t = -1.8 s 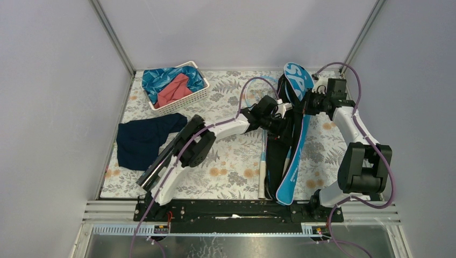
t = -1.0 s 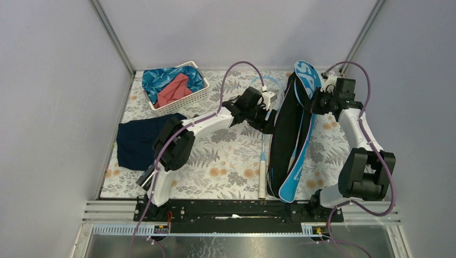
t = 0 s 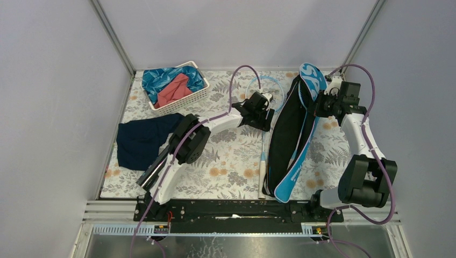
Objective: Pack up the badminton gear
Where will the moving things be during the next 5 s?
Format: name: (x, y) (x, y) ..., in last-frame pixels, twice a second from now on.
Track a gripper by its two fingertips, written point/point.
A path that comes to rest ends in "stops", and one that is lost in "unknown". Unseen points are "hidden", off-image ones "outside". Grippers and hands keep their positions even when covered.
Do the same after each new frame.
light blue badminton racket: (264, 133) (264, 133) (264, 132) (264, 132) (258, 131) (244, 130) (234, 131) (232, 128) (243, 137) (252, 140) (266, 139)
robot's left gripper: (256, 124)/(267, 127) (257, 121)/(268, 124) (257, 120)/(267, 124) (256, 121)/(264, 124) (255, 120)/(257, 121) (244, 119)/(244, 119) (238, 122)/(238, 122) (237, 121)/(237, 121) (247, 132)/(247, 132) (260, 133)/(260, 133) (276, 129)/(276, 129)
robot's right gripper: (308, 109)/(308, 109) (309, 110)/(309, 110) (308, 110)/(308, 110) (307, 110)/(307, 110) (307, 110)/(307, 110) (307, 110)/(307, 110) (308, 110)/(308, 110) (308, 107)/(308, 107) (296, 109)/(296, 109) (293, 109)/(293, 109) (289, 110)/(289, 110)

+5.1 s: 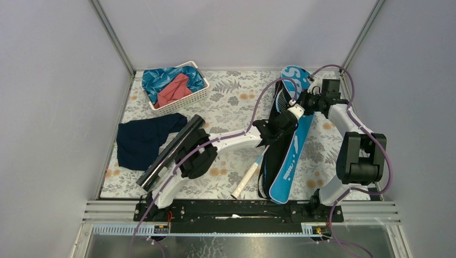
light blue badminton racket: (269, 138) (277, 137) (279, 140) (280, 139) (282, 137) (284, 135) (288, 131) (289, 130) (290, 130) (288, 130) (286, 129)
robot's left gripper: (279, 128)/(279, 128) (283, 123)/(285, 124) (268, 131)/(280, 142) (271, 147)/(279, 155) (275, 155)/(278, 157) (279, 150)/(279, 150) (283, 143)/(283, 143) (286, 139)/(286, 139) (289, 139)/(289, 139) (289, 139)/(293, 139) (278, 135)/(287, 141)

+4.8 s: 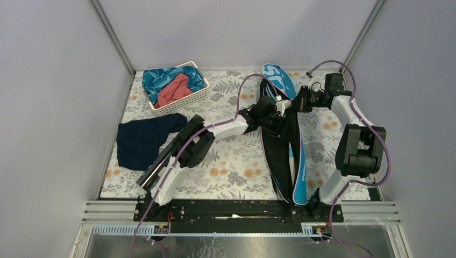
blue and black racket bag: (284, 133) (284, 132) (281, 132) (277, 139) (281, 143) (283, 147) (284, 148) (286, 143) (288, 140) (290, 137) (293, 137)
light blue badminton racket: (287, 130) (285, 127) (281, 125) (273, 133) (276, 138) (279, 142) (280, 143) (279, 139) (281, 137) (284, 134) (288, 135)
light blue badminton racket: hidden hidden hidden (272, 135) (276, 139) (279, 143) (280, 144) (279, 140) (280, 139) (284, 136) (287, 137)
robot's left gripper: (286, 138)/(293, 140) (271, 132)/(278, 143) (243, 107)/(248, 126) (226, 87)/(228, 109) (221, 95)/(215, 115) (224, 104)/(217, 123) (225, 108)/(220, 120) (222, 114)/(221, 117) (222, 119)/(222, 123) (229, 122)/(228, 125) (229, 126)/(229, 129)
robot's right gripper: (285, 109)/(285, 109) (285, 103)/(285, 103) (283, 104)/(283, 104) (270, 111)/(270, 111) (269, 120)/(269, 120) (270, 124)/(270, 124) (271, 126)/(271, 126) (272, 119)/(272, 119) (265, 117)/(271, 111) (259, 120)/(262, 116) (243, 127)/(246, 124)

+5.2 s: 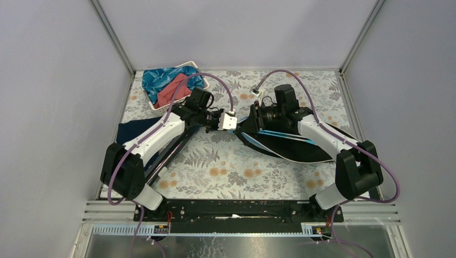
robot's left gripper: (229, 127)/(229, 130) (230, 127)/(229, 130) (230, 126)/(230, 129) (230, 126)/(230, 129) (230, 126)/(229, 129) (229, 126)/(229, 129) (229, 126)/(229, 129) (229, 125)/(229, 128) (221, 123)/(221, 126) stops
robot's right gripper: (239, 130)/(241, 128) (236, 131)/(239, 128) (236, 126)/(238, 124) (239, 124)/(239, 124) (240, 125)/(240, 125) (242, 125)/(242, 125) (244, 125)/(244, 125) (250, 125)/(250, 125) (268, 124)/(268, 124) (302, 126)/(302, 126) (350, 136)/(350, 136)

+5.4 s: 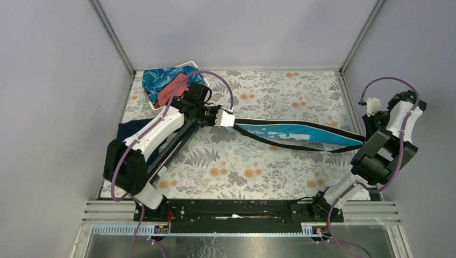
blue and black racket bag: (296, 134) (296, 137) (297, 135) (297, 133) (293, 133) (289, 131) (284, 125) (275, 125) (269, 124) stops
black shuttlecock tube: (170, 153) (170, 153) (170, 153) (170, 153) (170, 153) (170, 153) (170, 153) (170, 153) (171, 151) (194, 146) (202, 145)
robot's left gripper: (221, 121)/(221, 124) (223, 120)/(223, 123) (225, 116)/(225, 119) (229, 109)/(228, 111) (228, 109)/(227, 113) (227, 104)/(224, 117) (202, 100)/(208, 118) (183, 118)/(193, 133) (187, 131)/(196, 140) (207, 125)/(216, 132) (212, 121)/(224, 129)
robot's right gripper: (368, 142)/(368, 142) (367, 151)/(367, 151) (362, 146)/(375, 141) (326, 137)/(339, 124) (306, 136)/(316, 122) (305, 134)/(305, 134) (304, 134)/(304, 134) (289, 136)/(289, 135) (266, 138)/(275, 132) (261, 137)/(274, 126) (278, 132)/(294, 122)

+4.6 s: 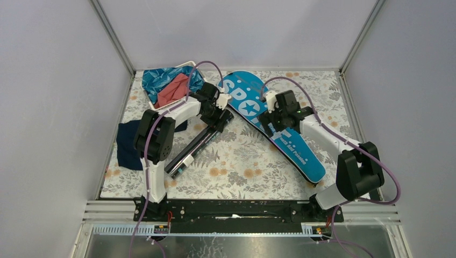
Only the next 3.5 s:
robot's left gripper: (212, 124)/(222, 130) (209, 118)/(222, 126) (191, 109)/(205, 117) (180, 100)/(195, 107) (160, 89)/(180, 94) (159, 94)/(180, 99) (164, 94)/(184, 102) (165, 95)/(185, 103)
robot's right gripper: (266, 131)/(281, 121) (278, 135)/(292, 126) (271, 146)/(284, 135) (270, 131)/(285, 119) (278, 116)/(297, 105) (282, 112)/(303, 103) (284, 114)/(304, 105) (290, 112)/(312, 103)

